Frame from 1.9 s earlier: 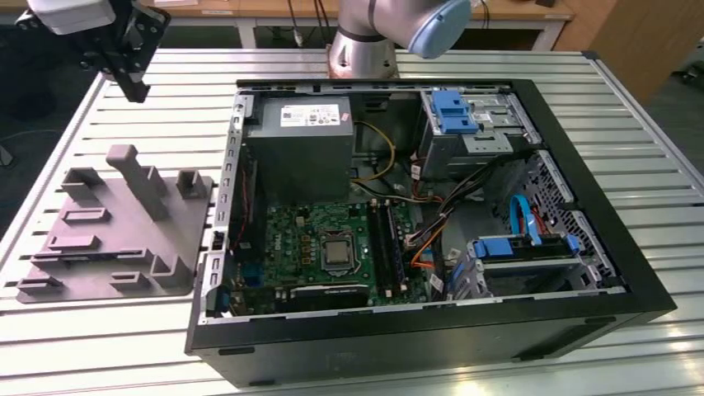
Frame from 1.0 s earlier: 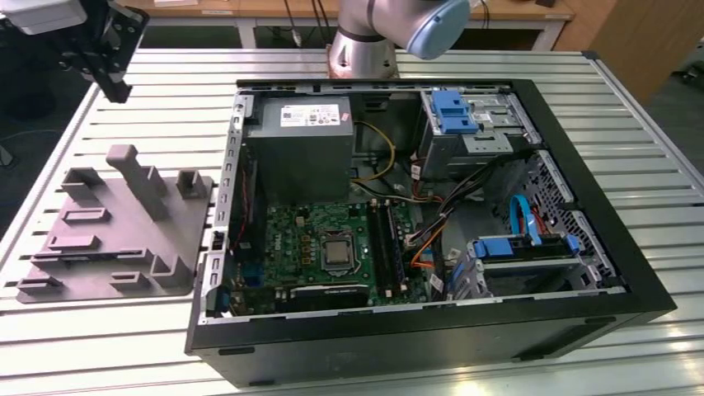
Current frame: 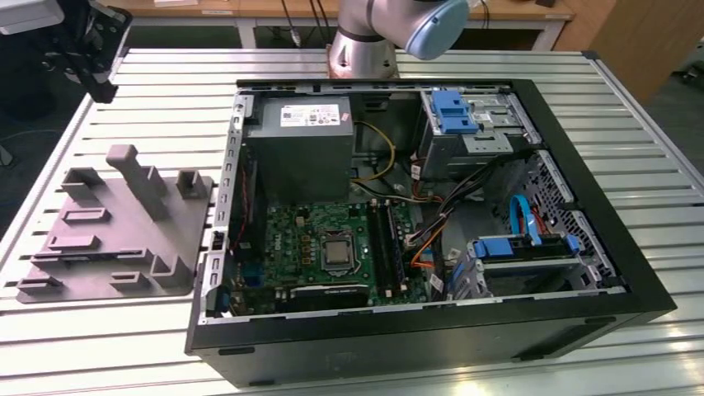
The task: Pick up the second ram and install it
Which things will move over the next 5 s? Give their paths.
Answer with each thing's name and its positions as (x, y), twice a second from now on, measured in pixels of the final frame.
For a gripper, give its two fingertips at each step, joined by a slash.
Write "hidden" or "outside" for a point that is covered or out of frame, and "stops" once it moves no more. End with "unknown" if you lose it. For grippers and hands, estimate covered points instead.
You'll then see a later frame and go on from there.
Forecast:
gripper: (109, 106)/(109, 106) (109, 106)/(109, 106) (107, 106)/(107, 106) (97, 107)/(97, 107) (87, 110)/(87, 110) (77, 118)/(77, 118) (68, 126)/(68, 126) (59, 133)/(59, 133) (50, 142)/(50, 142) (46, 154)/(45, 154) (43, 165)/(43, 165)

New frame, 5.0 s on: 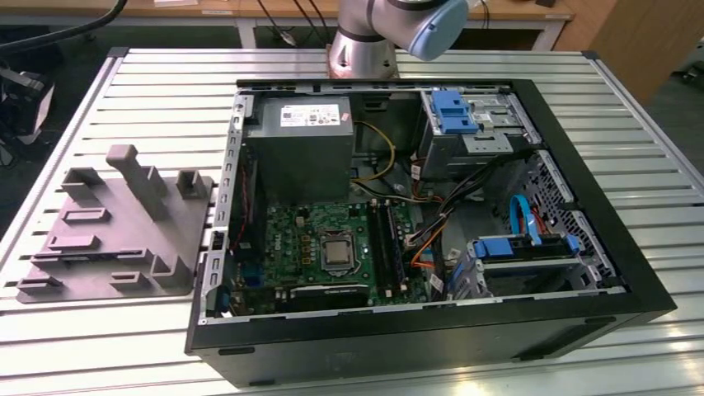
gripper: (43, 165)/(43, 165) (43, 172)/(43, 172) (42, 179)/(42, 179) (36, 200)/(36, 200) (34, 210)/(34, 210) (32, 218)/(32, 218) (31, 224)/(31, 224) (36, 218)/(35, 218) (40, 217)/(40, 217) (43, 218)/(43, 218) (47, 221)/(47, 221)

